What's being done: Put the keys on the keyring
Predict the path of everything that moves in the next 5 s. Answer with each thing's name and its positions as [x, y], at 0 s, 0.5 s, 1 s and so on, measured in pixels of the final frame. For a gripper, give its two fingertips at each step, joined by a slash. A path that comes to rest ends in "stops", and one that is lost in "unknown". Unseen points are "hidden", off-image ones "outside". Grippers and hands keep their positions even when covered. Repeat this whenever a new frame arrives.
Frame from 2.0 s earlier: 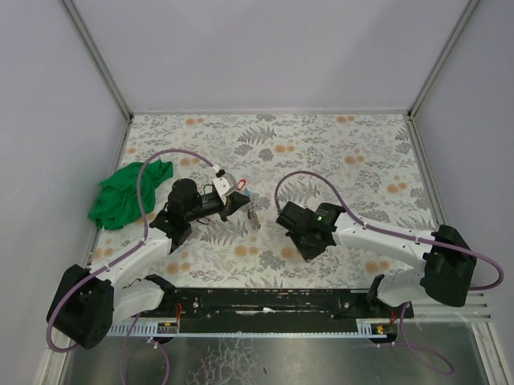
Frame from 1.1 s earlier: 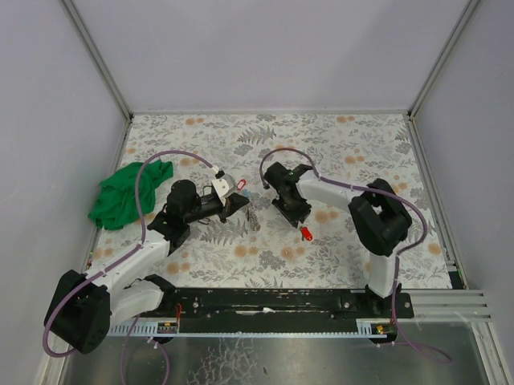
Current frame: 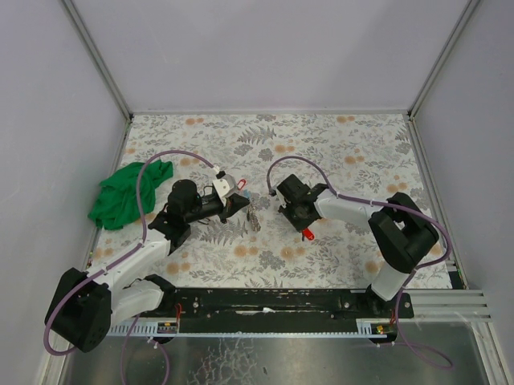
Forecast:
key with red head: [308, 234] [306, 233] [305, 233] [305, 233] [302, 230] [300, 226] [297, 225] [296, 225] hidden hidden hidden
robot's right gripper: [299, 229]/[300, 227] [296, 226]/[296, 226] [289, 222]/[295, 218] [296, 226]/[301, 221] [299, 229]/[300, 228] [294, 224]/[294, 224] [292, 223]/[296, 219] [294, 226]/[298, 223] [290, 222]/[293, 221] stops

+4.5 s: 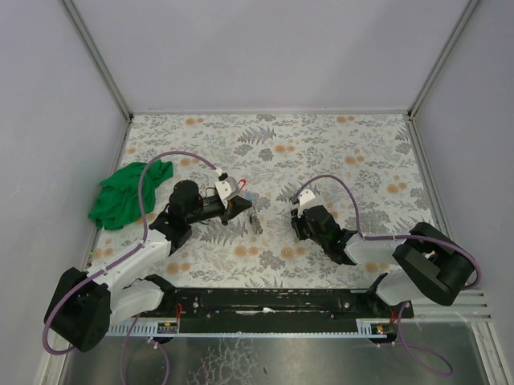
metal keyring with blue handle: [253, 214] [254, 216] [255, 217] [257, 220] [258, 223] stops
robot's left gripper: [253, 203]/[253, 204] [253, 203]/[253, 204] [254, 205]/[254, 206] [256, 217]/[256, 218] [258, 220]/[258, 221] stops
robot's right gripper: [292, 222]/[295, 220] [292, 222]/[293, 222] [289, 221]/[289, 221] [279, 214]/[279, 214] [272, 224]/[272, 224] [268, 220]/[268, 220] stops

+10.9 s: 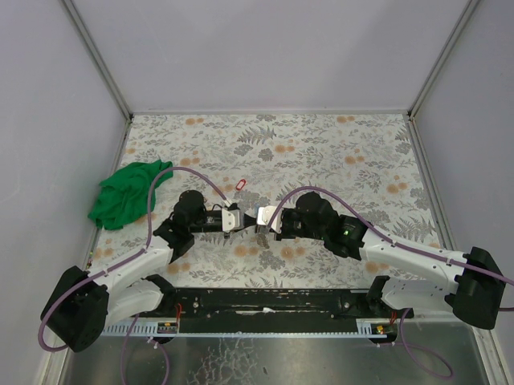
robot's left gripper: [261, 222]/[261, 223] [263, 221]/[263, 222] [263, 219]/[264, 220] [264, 216]/[264, 217] [264, 215]/[264, 215] [264, 214]/[264, 215] [265, 213]/[265, 214] [263, 210]/[263, 211] [264, 205]/[266, 210] [268, 205]/[269, 209] [268, 204]/[270, 207]
robot's right gripper: [266, 220]/[266, 220] [266, 220]/[266, 220] [265, 216]/[265, 216] [266, 217]/[267, 211] [270, 220]/[273, 211] [267, 218]/[271, 208] [269, 212]/[269, 212] [267, 213]/[267, 213] [270, 210]/[270, 210] [271, 211]/[271, 211] [269, 206]/[269, 206]

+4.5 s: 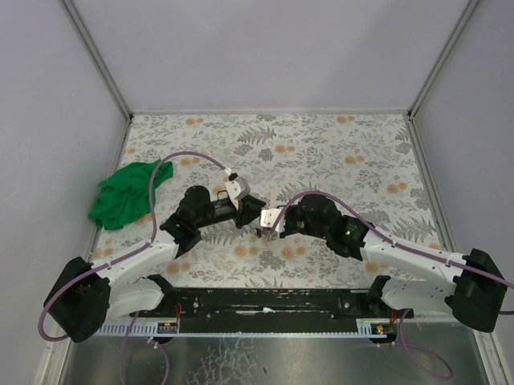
metal keyring with blue handle: [267, 225] [265, 221] [264, 221] [266, 221] [267, 226] [266, 225] [264, 224] [260, 224] [259, 226] stops
robot's left gripper: [267, 205]/[269, 209] [268, 204]/[270, 207] [266, 204]/[269, 206] [259, 209]/[263, 213] [261, 210]/[266, 214] [264, 209]/[264, 209] [263, 212]/[263, 212] [261, 211]/[261, 212] [257, 206]/[258, 207] [255, 196]/[259, 201] [257, 205]/[262, 209]

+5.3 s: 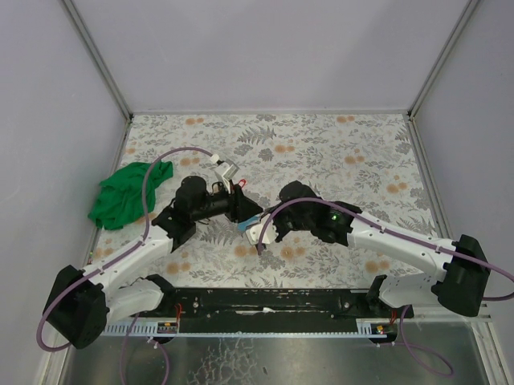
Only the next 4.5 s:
robot's left gripper: [259, 205]/[263, 208] [262, 212]/[266, 215] [263, 213]/[263, 214] [256, 215]/[257, 215] [258, 213]/[258, 213] [252, 203]/[257, 210] [257, 208]/[262, 215] [263, 218]/[265, 226] [262, 215]/[263, 224] [265, 213]/[265, 222]
robot's right gripper: [267, 211]/[267, 211] [266, 212]/[266, 212] [267, 212]/[267, 212] [263, 217]/[263, 217] [259, 220]/[259, 220] [268, 214]/[268, 214] [268, 216]/[268, 216] stops

